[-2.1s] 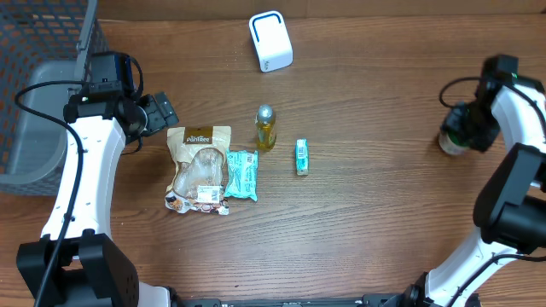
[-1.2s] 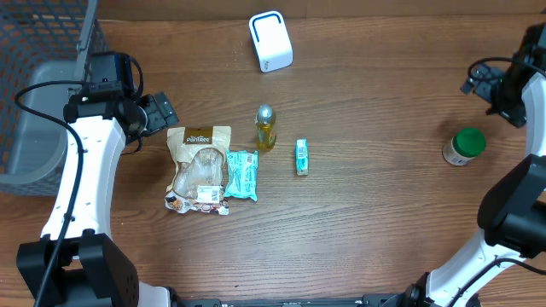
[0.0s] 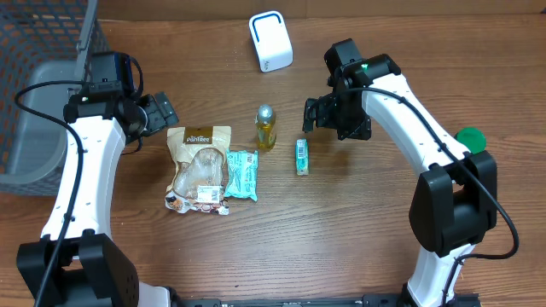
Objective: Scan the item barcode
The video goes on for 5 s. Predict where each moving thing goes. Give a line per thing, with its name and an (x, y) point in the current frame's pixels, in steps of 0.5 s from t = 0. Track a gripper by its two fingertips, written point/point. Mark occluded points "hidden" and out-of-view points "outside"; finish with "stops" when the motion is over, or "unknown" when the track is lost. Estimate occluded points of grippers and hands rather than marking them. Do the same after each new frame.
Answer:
robot's right gripper: (307, 129)/(346, 136) (307, 130)/(345, 138) (303, 132)/(342, 140) (303, 134)/(341, 143) (304, 140)/(343, 149) (301, 136)/(338, 145) (308, 143)/(328, 148) (297, 141)/(319, 144) (284, 139)/(307, 141) (283, 138)/(306, 140) (279, 141)/(301, 141)

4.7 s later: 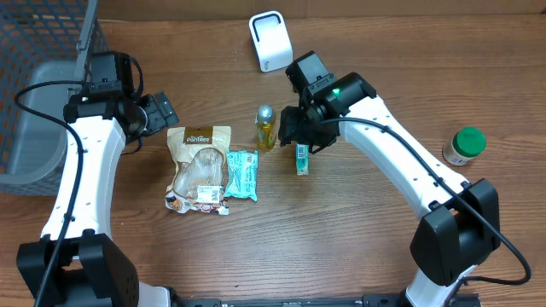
robot's right gripper: (283, 137)/(305, 139) (281, 149)/(303, 149) (288, 153)/(310, 153) (293, 155)/(314, 154) (292, 156)/(314, 155) (300, 160)/(312, 160) (303, 167)/(316, 166) (297, 160)/(316, 159) (297, 155)/(317, 154) (304, 146)/(308, 146) (298, 153)/(320, 152)

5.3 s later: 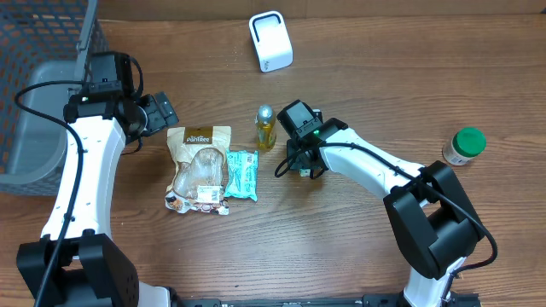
small teal tissue pack: (305, 159) (305, 159) (319, 159) (320, 159) (320, 159) (313, 160) (302, 161) stops
robot's right gripper: (297, 158)/(317, 158) (302, 162)/(310, 162) (316, 161)/(332, 162) (315, 155)/(338, 156) (304, 151)/(326, 154) (290, 148)/(312, 150) (297, 150)/(313, 152) (310, 155)/(324, 157) (306, 157)/(320, 159) (308, 163)/(315, 165) (309, 165)/(312, 165)

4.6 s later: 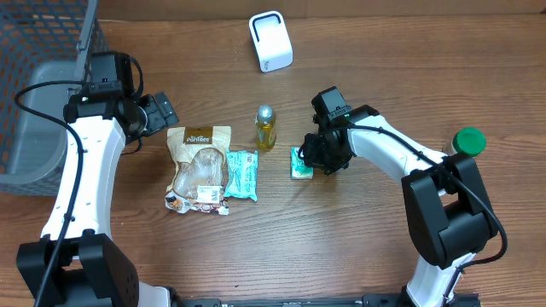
small teal tissue pack: (301, 163) (301, 163) (300, 164) (299, 164) (300, 165) (304, 166) (313, 162) (318, 160) (318, 160) stops
robot's right gripper: (309, 165)/(312, 165) (309, 165)/(312, 165) (308, 165)/(313, 166) (309, 165)/(310, 165) (309, 165)/(310, 165) (314, 166)/(314, 166) (318, 162)/(318, 162) (332, 158)/(332, 158) stops

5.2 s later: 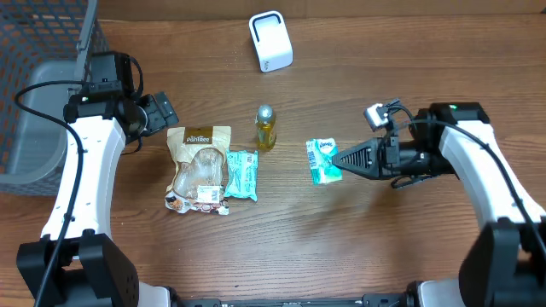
robot's right gripper: (334, 161)/(334, 161) (339, 169)/(339, 169) (339, 166)/(339, 166) (338, 165)/(338, 165) (334, 159)/(334, 159) (333, 157)/(333, 157) (333, 151)/(333, 151) (325, 150)/(325, 150) (331, 156)/(331, 156) (337, 161)/(338, 161) (331, 161)/(335, 161)

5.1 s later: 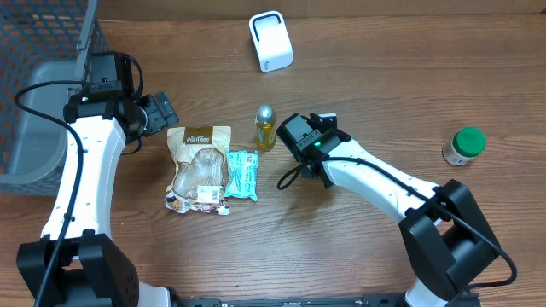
robot's right gripper: (329, 161)/(333, 161) (322, 159)/(330, 158) (307, 148)/(348, 149) (308, 148)/(348, 152) (307, 149)/(347, 153) (308, 149)/(346, 153) (309, 154)/(344, 158) (317, 160)/(338, 163) stops

